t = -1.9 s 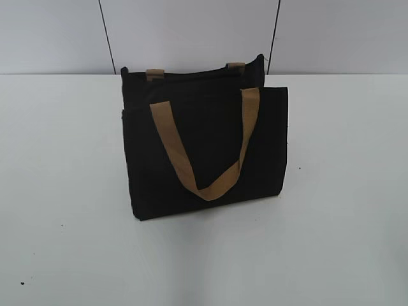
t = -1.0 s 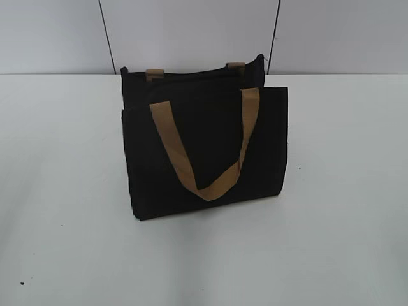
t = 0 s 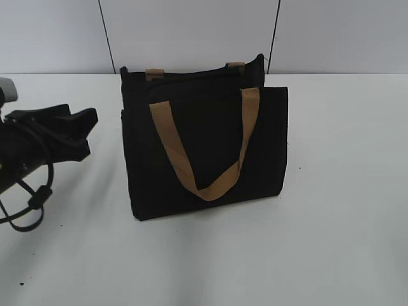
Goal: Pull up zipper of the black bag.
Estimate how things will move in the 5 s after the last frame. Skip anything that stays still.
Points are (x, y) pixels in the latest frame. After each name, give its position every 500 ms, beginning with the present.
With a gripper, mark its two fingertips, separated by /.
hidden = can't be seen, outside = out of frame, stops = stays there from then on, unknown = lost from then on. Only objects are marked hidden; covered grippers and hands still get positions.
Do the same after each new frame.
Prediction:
robot's left gripper: (62, 107)/(87, 111) (114, 155)/(132, 163) (136, 152)/(150, 160) (144, 152)/(146, 153) (116, 133)/(117, 133) (85, 74)/(87, 75) (94, 64)/(96, 65) (94, 59)/(96, 60) (91, 54)/(93, 55) stops
robot's right gripper: outside outside outside outside outside outside outside outside (370, 130)/(404, 115) (230, 95)/(262, 72) (173, 104)/(204, 77)

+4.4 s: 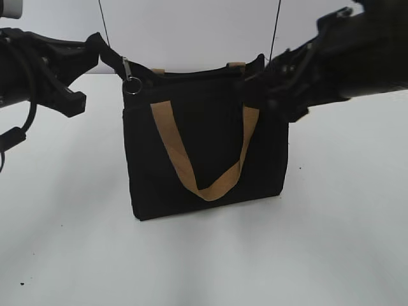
robot's left gripper: (91, 54)/(93, 55) (91, 54)/(93, 55) (91, 54)/(93, 55) (91, 54)/(93, 55) (91, 54)/(93, 56) (87, 71)/(89, 72) (76, 98)/(78, 99) (74, 102)/(75, 103) (72, 104)/(74, 106) (64, 117)/(66, 118) (64, 118)/(65, 119)
robot's right gripper: (240, 97)/(272, 75) (175, 103)/(206, 76) (141, 92)/(163, 73) (132, 92)/(148, 78) (138, 94)/(140, 92) (139, 96)/(139, 96) (140, 95)/(140, 95) (155, 88)/(155, 88) (190, 82)/(190, 82) (233, 83)/(233, 83) (270, 68)/(270, 68)

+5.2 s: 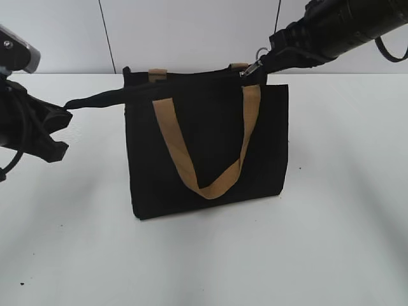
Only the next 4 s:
robot's left gripper: (64, 117)/(66, 118) (42, 123)/(76, 132) outside/(12, 141) outside outside stops
robot's right gripper: (267, 66)/(267, 66) (246, 72)/(273, 68) (258, 72)/(287, 71) (337, 73)/(366, 64) outside outside stops

